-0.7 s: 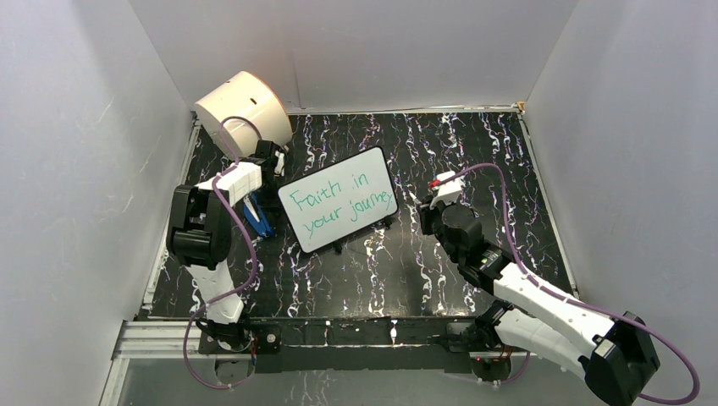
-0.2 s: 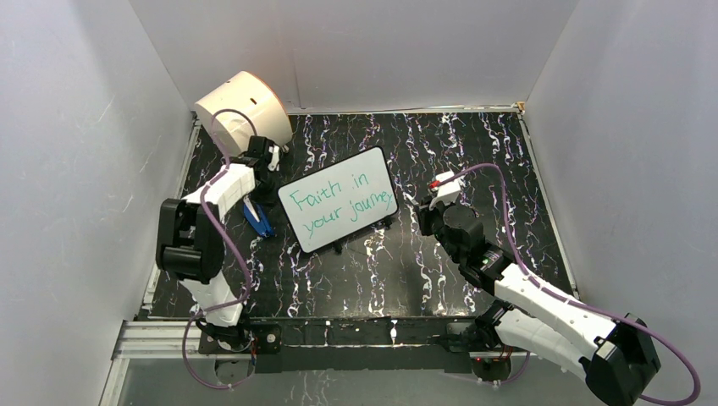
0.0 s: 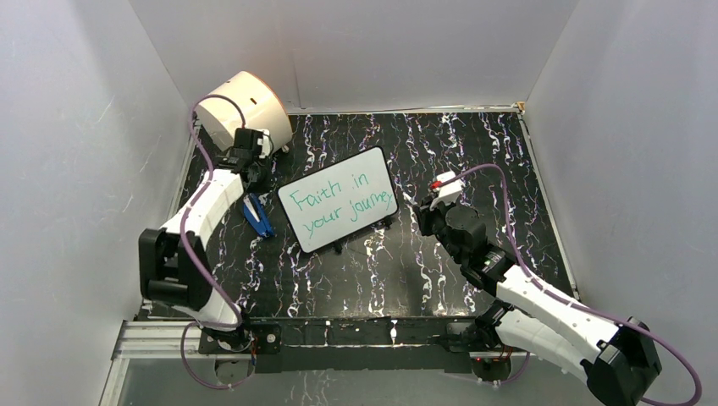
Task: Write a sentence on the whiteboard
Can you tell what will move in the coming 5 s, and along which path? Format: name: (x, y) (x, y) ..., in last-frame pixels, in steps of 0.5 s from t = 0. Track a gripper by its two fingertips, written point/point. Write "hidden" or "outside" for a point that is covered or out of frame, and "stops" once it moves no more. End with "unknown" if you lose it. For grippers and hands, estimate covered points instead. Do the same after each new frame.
white marker pen: (417, 207) (406, 206) (394, 204) (386, 206) (384, 215) (382, 216) (381, 216) (380, 217) (378, 218) hidden hidden
robot's left gripper: (263, 188)/(265, 188) (273, 174)/(276, 175) (302, 180)/(304, 182) (329, 205)/(331, 207) (333, 212)/(334, 214) (337, 212)/(337, 214) (338, 213)/(338, 215) (338, 213)/(339, 216) (339, 215)/(340, 217) (341, 220)/(342, 223) (345, 221)/(345, 223)
robot's right gripper: (415, 204)/(417, 204) (406, 199)/(408, 198) (391, 202)/(393, 201) (382, 205)/(384, 204) (372, 215)/(373, 214) (370, 218)/(371, 216) (371, 215)/(372, 213) (370, 216)/(371, 214) (369, 216)/(370, 214) (365, 220)/(366, 219) (362, 220)/(364, 219)

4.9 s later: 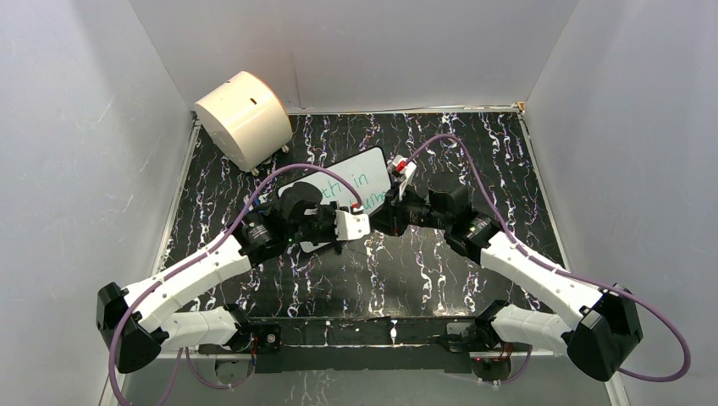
white marker pen: hidden hidden (379, 215) (378, 210) (375, 209) (376, 207) (378, 206) (399, 200) (439, 203) (448, 225) (446, 228)
green marker cap: hidden hidden hidden (357, 203) (357, 201) (359, 200) (361, 198) (382, 191) (428, 191) (445, 212) (449, 213)
robot's left gripper: (345, 222)/(345, 224) (347, 215)/(348, 217) (345, 186)/(359, 198) (346, 191)/(353, 192) (347, 191)/(353, 191) (354, 194)/(359, 194) (359, 192)/(363, 192) (333, 172)/(346, 171) (255, 171)/(282, 164) (229, 193)/(261, 183) (219, 200)/(251, 189)
robot's right gripper: (362, 221)/(363, 220) (366, 217)/(367, 216) (376, 214)/(377, 213) (378, 210)/(379, 209) (378, 209)/(379, 208) (377, 208)/(378, 207) (377, 205)/(378, 204) (401, 191)/(402, 190) (442, 199)/(444, 200) (450, 217)/(452, 218) (449, 225)/(460, 233)

